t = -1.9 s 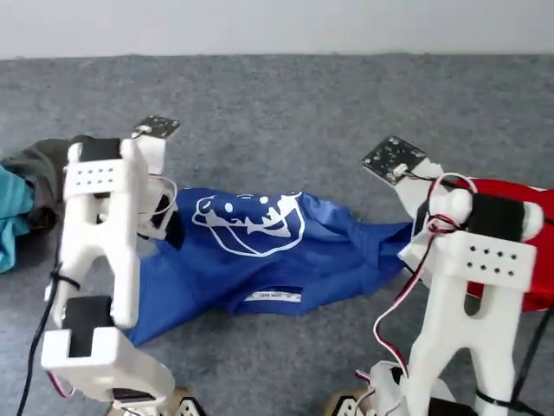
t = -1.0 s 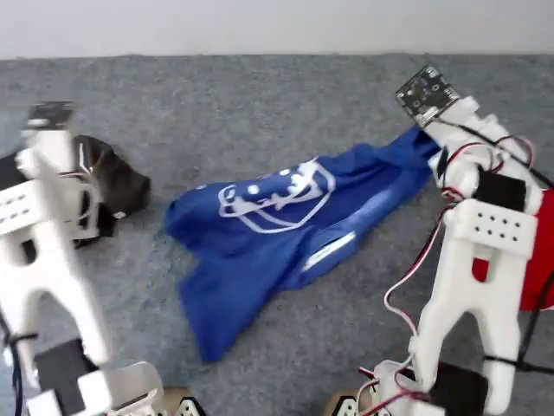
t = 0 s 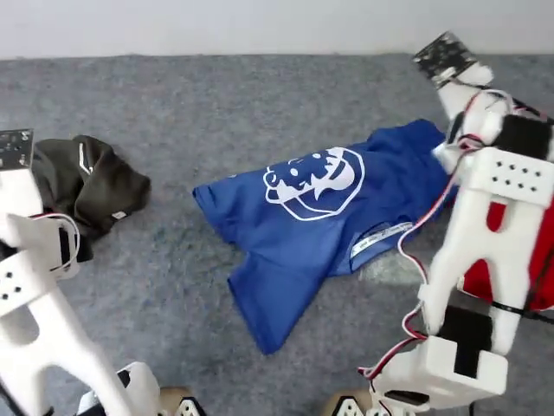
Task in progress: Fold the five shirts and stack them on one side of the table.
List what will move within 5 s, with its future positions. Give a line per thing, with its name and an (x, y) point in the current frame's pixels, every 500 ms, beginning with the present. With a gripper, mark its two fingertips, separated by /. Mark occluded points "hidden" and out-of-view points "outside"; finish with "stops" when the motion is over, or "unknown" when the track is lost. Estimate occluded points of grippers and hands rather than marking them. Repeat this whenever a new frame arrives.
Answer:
blue T-shirt with white logo: (327, 210) (327, 210) (327, 210) (327, 210) (332, 207) (340, 203) (347, 199) (358, 205) (371, 218) stops
left gripper: (91, 258)/(55, 276) (49, 273)/(22, 289) (26, 283)/(3, 297) (30, 285)/(6, 299) (41, 281)/(15, 296) (56, 274)/(29, 291) (72, 266)/(42, 285) (126, 262)/(95, 276) (206, 260)/(173, 266) (254, 277)/(229, 264) (275, 292)/(251, 273)
right gripper: (448, 163)/(471, 147) (364, 219)/(386, 203) (299, 275)/(320, 261) (262, 331)/(280, 323) (274, 336)/(289, 331) (318, 306)/(330, 301) (363, 276)/(371, 272) (414, 270)/(420, 266) (470, 280)/(476, 277) (481, 282)/(487, 279) (481, 282)/(487, 279)

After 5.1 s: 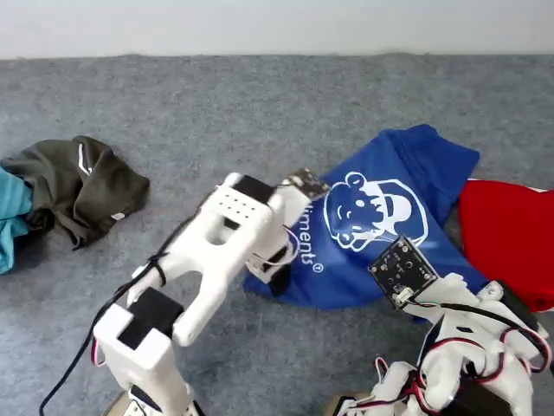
blue T-shirt with white logo: (374, 221) (375, 221) (374, 219) (368, 206) (351, 206) (363, 231) (365, 236) (365, 236) (366, 235) (367, 234) (367, 217)
left gripper: (279, 295)/(255, 276) (280, 290)/(263, 279) (269, 289)/(264, 284) (229, 243)/(222, 240) (169, 236)/(163, 237) (186, 291)/(166, 285) (251, 336)/(229, 321) (293, 351)/(276, 330) (305, 350)/(293, 331) (310, 338)/(303, 330) (274, 275)/(268, 272)
right gripper: (481, 282)/(487, 279) (482, 281)/(488, 279) (483, 280)/(489, 277) (485, 274)/(491, 271) (483, 270)/(489, 267) (492, 265)/(498, 261) (492, 265)/(498, 261) (492, 265)/(498, 262) (492, 265)/(498, 262) (492, 265)/(498, 262) (513, 243)/(518, 240)

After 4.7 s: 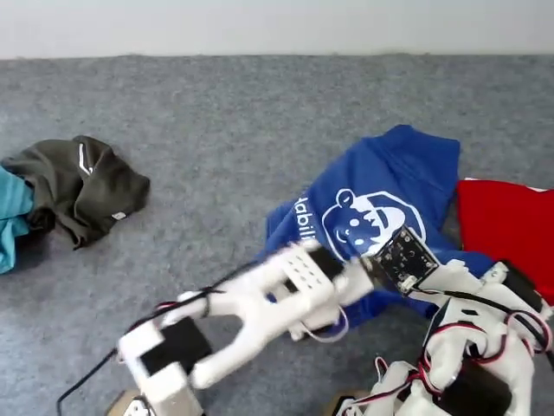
blue T-shirt with white logo: (367, 234) (368, 206) (342, 184) (291, 162) (273, 142) (297, 171) (295, 198) (286, 222) (280, 208) (279, 203) (281, 231)
left gripper: (312, 334)/(306, 329) (248, 236)/(243, 235) (164, 143)/(158, 144) (63, 75)/(57, 83) (16, 53)/(11, 69) (3, 90)/(2, 104) (57, 115)/(55, 124) (127, 135)/(123, 138) (159, 117)/(153, 117) (156, 125)/(151, 125) (153, 185)/(147, 185)
right gripper: (492, 265)/(498, 262) (527, 228)/(532, 225) (548, 183)/(552, 179) (551, 124)/(552, 118) (552, 69)/(552, 64) (552, 88)/(552, 83) (502, 98)/(504, 94) (436, 102)/(441, 99) (398, 78)/(404, 75) (386, 88)/(392, 84) (390, 156)/(396, 152)

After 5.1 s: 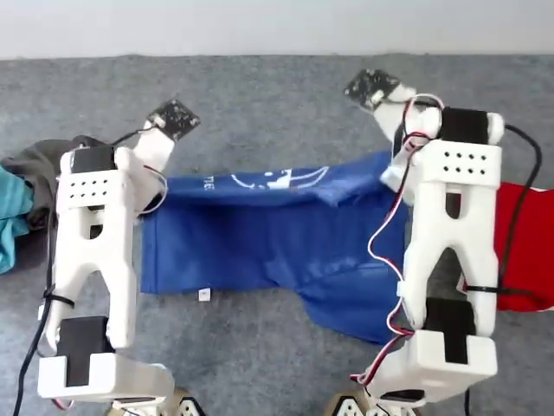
left gripper: (151, 199)/(145, 199) (158, 253)/(151, 251) (164, 264)/(148, 260) (157, 258)/(132, 255) (226, 275)/(203, 262) (294, 291)/(275, 272) (328, 315)/(317, 296) (356, 324)/(351, 306) (361, 273)/(356, 263) (351, 238)/(345, 232) (319, 225)/(310, 218)
right gripper: (392, 173)/(398, 170) (394, 245)/(400, 242) (391, 282)/(403, 279) (402, 263)/(422, 256) (451, 264)/(472, 248) (492, 266)/(514, 244) stops

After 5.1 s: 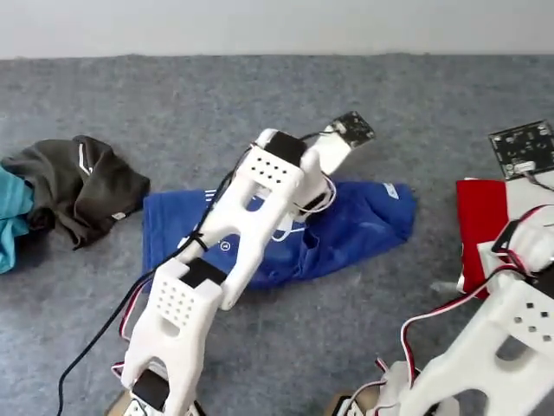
left gripper: (313, 223)/(303, 215) (309, 240)/(296, 229) (305, 258)/(290, 243) (308, 246)/(292, 232) (304, 242)/(289, 229) (291, 240)/(275, 228) (242, 215)/(218, 208) (169, 242)/(135, 236) (177, 261)/(143, 255) (171, 233)/(154, 230) (209, 214)/(201, 212)
right gripper: (493, 264)/(516, 243) (493, 264)/(516, 243) (493, 264)/(516, 243) (491, 266)/(514, 244) (490, 267)/(512, 245) (490, 267)/(512, 245) (490, 267)/(512, 245) (490, 267)/(512, 245) (484, 271)/(506, 250) stops

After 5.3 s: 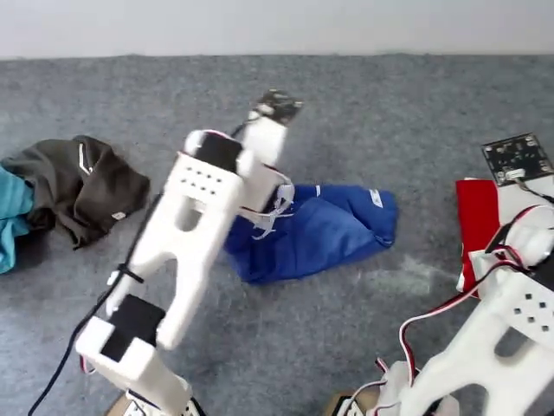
blue T-shirt with white logo: (303, 229) (311, 231) (319, 232) (322, 235) (322, 237) (322, 237) (322, 237) (322, 237) (322, 237) (324, 235) (326, 232)
left gripper: (270, 211)/(263, 207) (302, 209)/(290, 202) (334, 207)/(317, 198) (335, 244)/(319, 232) (315, 307)/(306, 293) (301, 276)/(282, 260) (226, 240)/(204, 237) (114, 263)/(85, 268) (76, 282)/(52, 293) (73, 284)/(50, 296) (70, 287)/(48, 299)
right gripper: (484, 271)/(506, 250) (484, 271)/(506, 250) (484, 271)/(506, 250) (484, 271)/(506, 250) (484, 271)/(506, 250) (484, 271)/(506, 250) (437, 253)/(460, 235) (351, 231)/(374, 216) (308, 228)/(329, 213) (330, 214)/(345, 203) (351, 200)/(361, 194)

